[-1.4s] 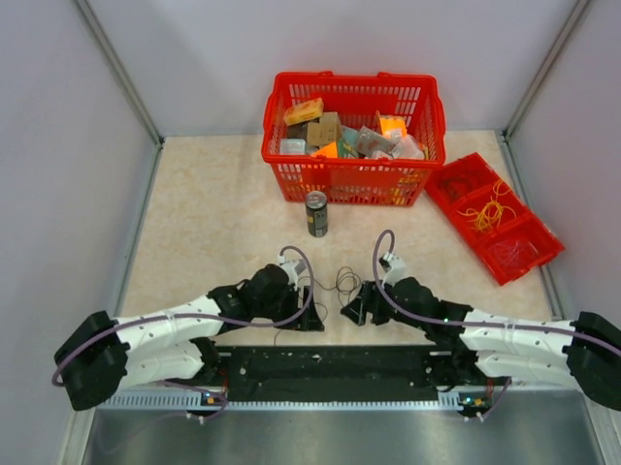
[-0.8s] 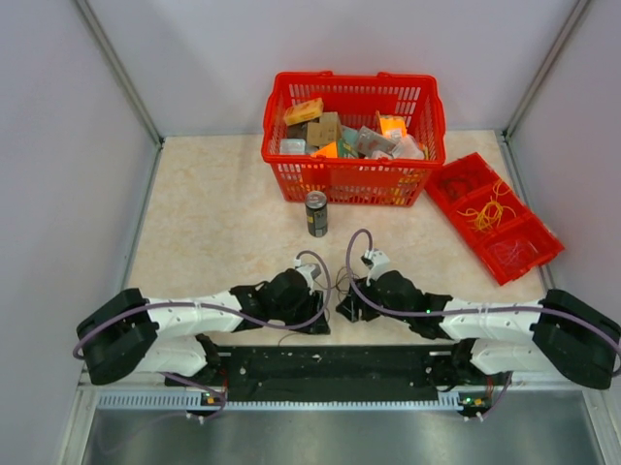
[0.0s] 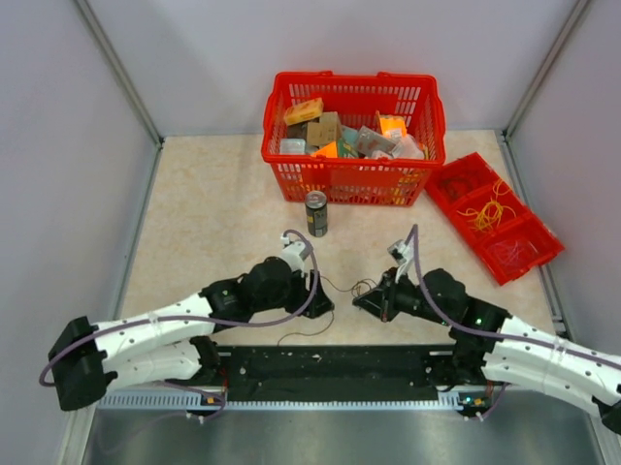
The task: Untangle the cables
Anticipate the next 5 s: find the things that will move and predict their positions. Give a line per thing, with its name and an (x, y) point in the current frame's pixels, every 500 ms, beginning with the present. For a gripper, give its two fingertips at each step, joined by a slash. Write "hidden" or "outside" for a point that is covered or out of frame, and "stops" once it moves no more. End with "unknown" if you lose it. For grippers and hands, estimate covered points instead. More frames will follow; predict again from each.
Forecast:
thin dark cable: (333, 300) (341, 301) (350, 302) (358, 296) (343, 280) (324, 268) (304, 262) (320, 272) (325, 279) (323, 281) (313, 280)
robot's left gripper: (316, 300)/(333, 305) (314, 278)/(329, 298) (354, 301)/(359, 325) (363, 310)/(363, 310) (303, 282)/(303, 282) (258, 266)/(258, 266) (303, 220)/(303, 220) (314, 233)/(314, 233) (313, 244)/(313, 244) stops
robot's right gripper: (353, 300)/(354, 300) (354, 307)/(354, 307) (356, 302)/(356, 302) (370, 288)/(370, 288) (420, 259)/(421, 259) (439, 260)/(439, 260) (378, 297)/(392, 293) (362, 283)/(384, 260) (324, 285)/(337, 256) (313, 292)/(326, 263) (299, 303)/(311, 283)

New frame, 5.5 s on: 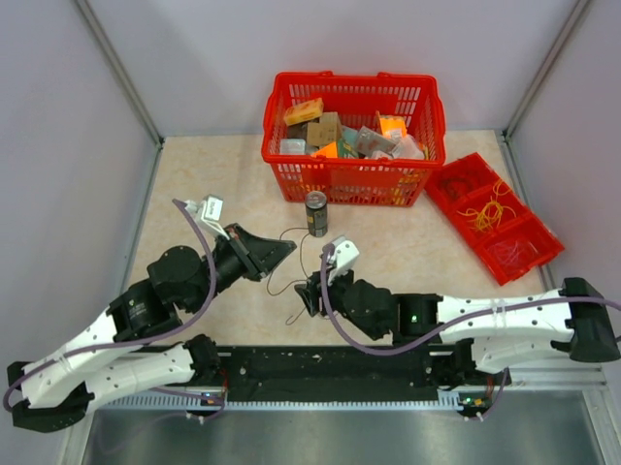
thin dark cable: (296, 279) (296, 273) (324, 277) (348, 285) (358, 284) (372, 271) (384, 261) (388, 254) (381, 258) (329, 283) (331, 297)
robot's left gripper: (294, 243)/(294, 243) (289, 244)/(289, 244) (285, 287)/(288, 286) (275, 276)/(292, 291) (305, 272)/(324, 288) (333, 284)/(345, 300) (356, 275)/(380, 294) (365, 277)/(385, 294) (371, 286)/(371, 286) (324, 286)/(324, 286) (324, 308)/(324, 308)
robot's right gripper: (296, 285)/(312, 274) (307, 276)/(308, 275) (339, 259)/(339, 259) (349, 289)/(350, 289) (355, 281)/(356, 281) (363, 265)/(364, 265) (369, 261)/(369, 261) (371, 259)/(371, 259) (374, 264)/(378, 268) (356, 318)/(373, 296) (322, 318)/(328, 279)

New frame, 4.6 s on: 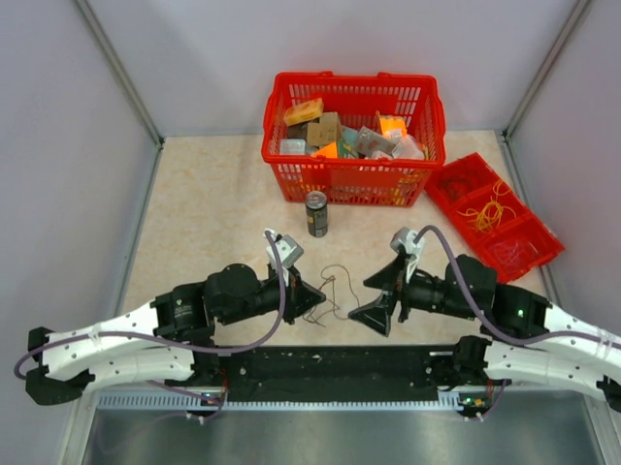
thin dark cable: (328, 294) (332, 298) (336, 302) (340, 305) (347, 319) (346, 303) (342, 290) (345, 286) (356, 287) (401, 272) hidden
robot's left gripper: (324, 296)/(324, 296) (325, 306)/(325, 306) (330, 290)/(330, 290) (335, 293)/(335, 293) (345, 311)/(345, 311) (348, 291)/(348, 291) (342, 272)/(342, 272) (346, 270)/(346, 270) (328, 259)/(349, 270) (307, 271)/(328, 283) (321, 292)/(339, 304)
robot's right gripper: (348, 312)/(362, 282) (323, 323)/(326, 284) (314, 328)/(321, 290) (349, 324)/(358, 283) (341, 325)/(349, 281) (334, 332)/(338, 289) (320, 300)/(335, 269) (327, 283)/(332, 275) (342, 277)/(343, 277) (438, 241)/(438, 241) (498, 182)/(498, 182)

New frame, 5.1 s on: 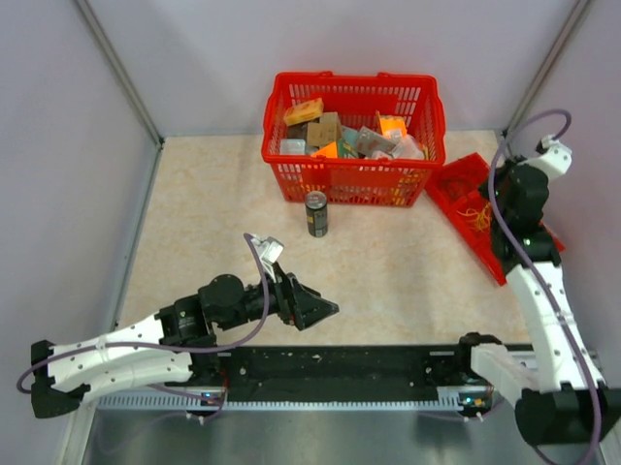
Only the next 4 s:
thin dark cable: hidden hidden (472, 154) (464, 175) (456, 185) stops
robot's left gripper: (320, 294)/(337, 305) (319, 291)/(336, 304) (319, 292)/(337, 304) (318, 295)/(334, 308) (319, 298)/(336, 310) (320, 300)/(337, 312) (319, 303)/(336, 314) (312, 300)/(329, 309) (278, 278)/(288, 293)
robot's right gripper: (493, 168)/(494, 168) (494, 125)/(494, 126) (481, 140)/(481, 140) (473, 175)/(473, 175) (462, 184)/(462, 184) (457, 176)/(466, 186) (475, 166)/(493, 182) (422, 264)/(441, 273) (401, 254)/(423, 253)

